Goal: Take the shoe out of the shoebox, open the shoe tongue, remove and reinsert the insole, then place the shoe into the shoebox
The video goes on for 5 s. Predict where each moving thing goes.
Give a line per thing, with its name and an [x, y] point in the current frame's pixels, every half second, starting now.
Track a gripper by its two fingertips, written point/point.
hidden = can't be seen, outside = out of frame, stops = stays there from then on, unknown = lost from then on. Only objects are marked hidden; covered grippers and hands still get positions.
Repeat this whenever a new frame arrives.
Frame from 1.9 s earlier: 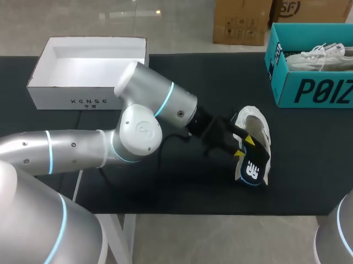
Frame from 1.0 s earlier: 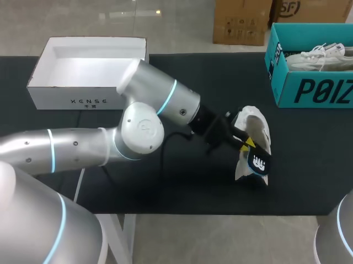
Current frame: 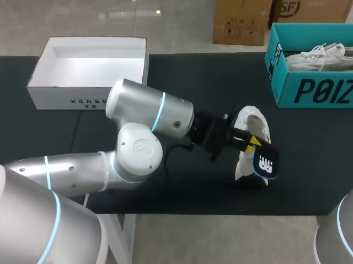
black insole with blue edge: [260, 152] [259, 155] [259, 155] [257, 150] [255, 148] [253, 148] [250, 154] [253, 152] [254, 146] [250, 145] [250, 145]
robot's left gripper: [259, 146]/[259, 148] [254, 155]/[253, 156] [256, 153]/[255, 155] [252, 148]/[251, 149] [246, 142]/[246, 143] [257, 141]/[251, 151] [255, 135]/[243, 156] [250, 147]/[246, 154] [251, 145]/[251, 146] [246, 146]/[246, 147] [250, 140]/[248, 143]

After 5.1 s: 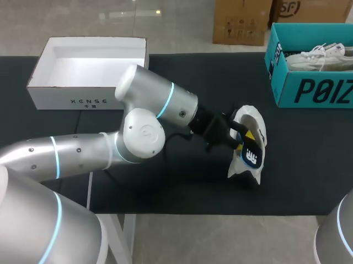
robot's left gripper: [252, 141]/[248, 146] [253, 143]/[245, 154] [254, 147]/[253, 148] [248, 142]/[247, 143] [255, 140]/[251, 145] [254, 145]/[246, 155] [249, 151]/[248, 152] [247, 144]/[246, 145] [257, 140]/[247, 153] [253, 131]/[235, 154] [247, 149]/[242, 156]

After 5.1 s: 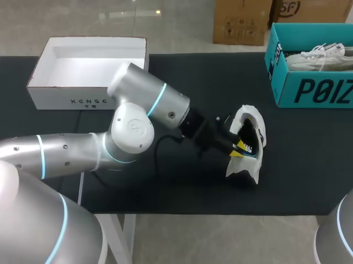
robot's left gripper: [246, 151]/[243, 155] [241, 155]/[241, 155] [248, 150]/[248, 151] [251, 147]/[246, 154] [252, 135]/[235, 158] [241, 142]/[234, 148] [234, 147]/[234, 147] [235, 155]/[235, 155] [238, 149]/[238, 149] [240, 156]/[240, 156] [246, 158]/[246, 158]

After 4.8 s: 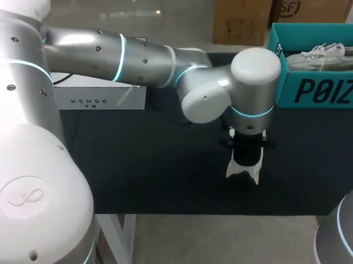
robot's left gripper: [245, 162]/[245, 162] [243, 150]/[243, 150] [247, 159]/[247, 159] [247, 144]/[247, 144] [247, 134]/[247, 134] [248, 135]/[248, 135] [257, 137]/[244, 136] [265, 139]/[237, 137] [271, 129]/[242, 128] [266, 109]/[237, 109] [257, 101]/[236, 101]

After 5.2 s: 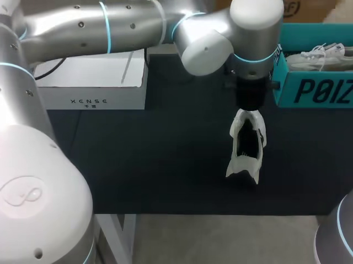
robot's left gripper: [254, 104]/[243, 104] [252, 129]/[252, 129] [251, 113]/[251, 113] [244, 119]/[244, 119] [244, 126]/[244, 126] [240, 128]/[240, 128] [245, 121]/[245, 121] [252, 128]/[252, 128] [245, 133]/[244, 133] [253, 130]/[233, 138] [252, 139]/[233, 156]

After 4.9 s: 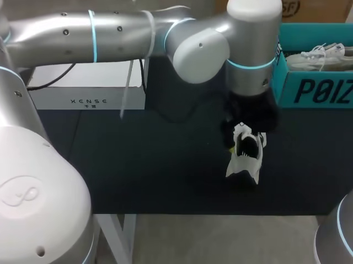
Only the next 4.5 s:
robot's left gripper: [253, 135]/[232, 150] [243, 150]/[231, 171] [247, 149]/[236, 171] [254, 157]/[244, 179] [255, 160]/[247, 181] [252, 162]/[246, 184] [246, 162]/[241, 186] [242, 161]/[238, 185] [243, 159]/[239, 183] [247, 158]/[242, 181]

